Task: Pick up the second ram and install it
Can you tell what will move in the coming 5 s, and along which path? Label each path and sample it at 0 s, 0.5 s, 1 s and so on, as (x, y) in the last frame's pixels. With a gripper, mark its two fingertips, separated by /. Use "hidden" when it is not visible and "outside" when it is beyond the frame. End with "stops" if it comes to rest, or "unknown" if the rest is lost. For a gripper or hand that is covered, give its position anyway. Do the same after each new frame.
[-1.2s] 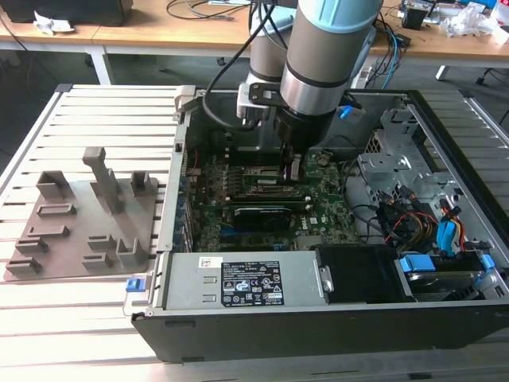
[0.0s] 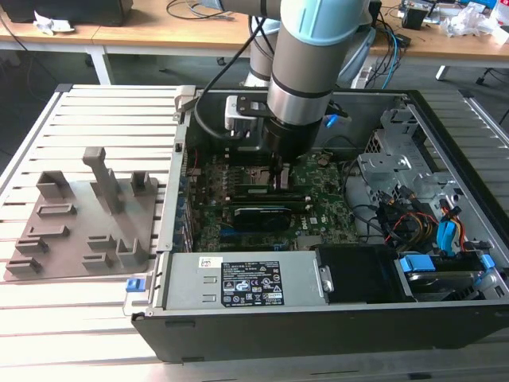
gripper: (272, 195)/(272, 197) (270, 198)/(270, 200) (269, 199)/(269, 201) (269, 201)/(269, 202) (269, 201)/(269, 203) (269, 199)/(269, 201) (269, 200)/(269, 201) (268, 202)/(268, 204) (268, 201)/(268, 205) (269, 196)/(269, 201) (270, 184)/(270, 185)

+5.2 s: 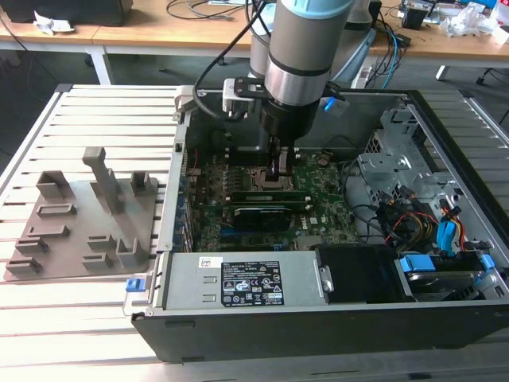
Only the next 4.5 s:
gripper: (270, 184)/(270, 184) (270, 184)/(270, 184) (270, 184)/(270, 184) (287, 187)/(287, 187) (294, 191)/(295, 191) (297, 195)/(297, 195) (278, 194)/(278, 194) (254, 195)/(254, 195) (242, 197)/(242, 198) (244, 196)/(244, 196)

